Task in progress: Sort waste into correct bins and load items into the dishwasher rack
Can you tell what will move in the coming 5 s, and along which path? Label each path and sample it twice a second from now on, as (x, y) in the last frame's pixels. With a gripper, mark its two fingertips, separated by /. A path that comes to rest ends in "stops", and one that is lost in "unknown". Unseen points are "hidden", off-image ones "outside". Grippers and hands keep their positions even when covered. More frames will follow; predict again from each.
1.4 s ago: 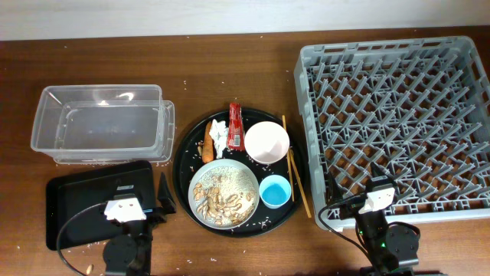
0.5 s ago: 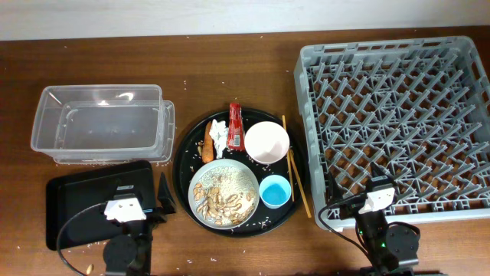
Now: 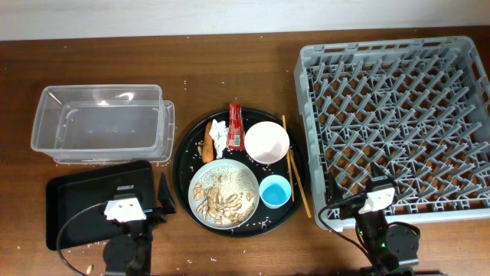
blue cup: (275, 191) (275, 191) (275, 191) (275, 191) (275, 191) (274, 191) (273, 190) (272, 189) (265, 95) (268, 93) (268, 93)
robot's left gripper: (120, 181)/(161, 174) (120, 181)/(161, 174) (120, 179)/(161, 173) (113, 164)/(159, 161) (147, 115)/(188, 114) (213, 135)/(243, 143) (257, 172)/(272, 184) (260, 179)/(260, 179) (241, 89)/(241, 89) (252, 97)/(252, 97) (253, 99)/(253, 99)
robot's right gripper: (331, 172)/(370, 163) (331, 172)/(370, 163) (329, 172)/(368, 163) (329, 171)/(370, 155) (328, 138)/(368, 127) (328, 124)/(364, 127) (345, 130)/(380, 144) (346, 130)/(380, 144) (318, 114)/(342, 115) (286, 110)/(301, 92) (274, 109)/(284, 89)

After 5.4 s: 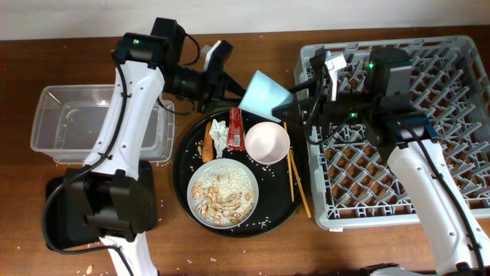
blue cup: (266, 97) (351, 128) (395, 161) (410, 182) (410, 182) hidden hidden hidden (410, 182) hidden hidden
pale pink bowl: (266, 143) (266, 143) (266, 143) (266, 143) (266, 143) (266, 143) (266, 143) hidden (430, 95) (406, 97) (375, 101)
wooden chopstick: (289, 158) (289, 158) (289, 158) (289, 158) (289, 158) (289, 158) (282, 159) (266, 163) (262, 164) stops
robot's left gripper: (253, 99)/(254, 98) (237, 102)/(249, 81) (230, 101)/(244, 83) (226, 103)/(244, 86) (209, 118)/(234, 113) (109, 106)/(153, 91) (53, 130)/(108, 106) stops
robot's right gripper: (273, 112)/(278, 99) (346, 118)/(362, 120) (410, 171)/(428, 188) (400, 160)/(422, 184) (337, 127)/(360, 129) (280, 142)/(296, 141) (286, 148)/(286, 148) (352, 96)/(352, 96) (444, 101)/(444, 101) (425, 103)/(425, 103) (372, 101)/(379, 98)

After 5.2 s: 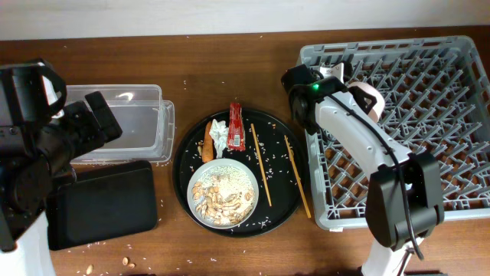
pale pink bowl: (364, 102) hidden (348, 120) (348, 120) (348, 120) hidden (348, 120) stops
wooden chopstick: (298, 176) (298, 176) (298, 176) (298, 176) (291, 179) (308, 133) (319, 125) stops
wooden chopstick: (261, 164) (261, 164) (261, 164) (261, 164) (261, 164) (261, 164) (261, 164) (261, 164) (261, 164) (274, 146) (325, 114)
robot's right gripper: (368, 103)/(374, 101) (361, 111)/(368, 109) (287, 141)/(299, 136) (292, 175)/(302, 171) (291, 176)/(291, 176) (292, 139)/(292, 139) (315, 119)/(329, 117) (263, 151)/(276, 145) (256, 159)/(264, 157) (266, 147)/(267, 147) (329, 102)/(331, 102)

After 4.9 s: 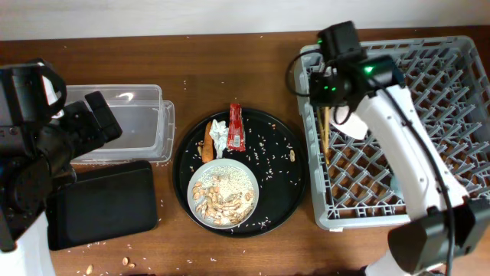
wooden chopstick: (326, 112) (322, 123) stops
crumpled white tissue: (219, 136) (219, 136) (219, 136) (219, 136) (219, 136) (219, 136) (219, 136) (219, 136) (219, 137) (202, 125) (155, 118)
robot's left gripper: (53, 134)/(107, 110) (52, 134)/(107, 110) (52, 134)/(107, 110) (52, 134)/(107, 110) (53, 135)/(107, 110) (53, 135)/(107, 110) (109, 107)/(156, 90) (199, 113)/(227, 113) (212, 124)/(223, 124) (211, 125)/(211, 125) (119, 88)/(122, 87)
robot's right gripper: (327, 93)/(328, 93) (317, 107)/(336, 106) (345, 117)/(395, 113) (371, 138)/(419, 143) (351, 168)/(390, 172) (351, 164)/(390, 168) stops

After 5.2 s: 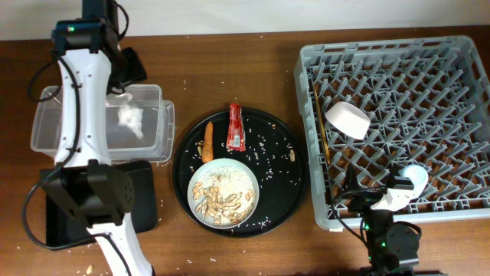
crumpled white tissue: (131, 120) (119, 123) stops
red wrapper: (236, 127) (236, 127) (236, 127) (229, 133) (149, 110) (141, 126) stops
carrot: (207, 143) (207, 143) (207, 143) (207, 143) (207, 143) (207, 143) (207, 143) (171, 138) (134, 133) (96, 153) (101, 196)
robot's left gripper: (117, 90)/(142, 80) (217, 105)/(240, 106) (226, 128)/(243, 129) (231, 133)/(231, 133) (143, 102)/(143, 102) (141, 114)/(164, 106) (201, 145)/(218, 146) (204, 149)/(212, 150) (138, 109)/(146, 105) (95, 158)/(103, 152) (100, 212)/(105, 202)

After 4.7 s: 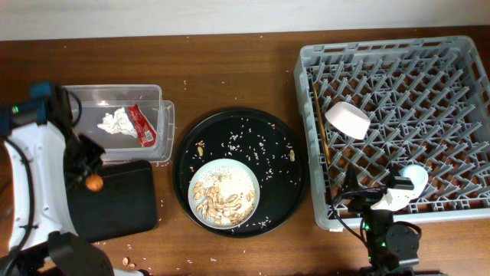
carrot: (93, 181) (106, 205) stops
grey plate with food scraps: (224, 194) (224, 194) (224, 194) (224, 194) (229, 199) (234, 203) (234, 203) (233, 203) (227, 201) (214, 178) (181, 154)
robot's left gripper: (87, 187)/(94, 179) (102, 212)/(118, 181) (202, 137)/(229, 137) (248, 175)/(261, 182) (251, 179)/(261, 188) (252, 178)/(261, 187) (241, 188)/(251, 197) (249, 222)/(260, 233) (250, 231)/(250, 231) (244, 191)/(244, 191) (217, 155)/(217, 155)

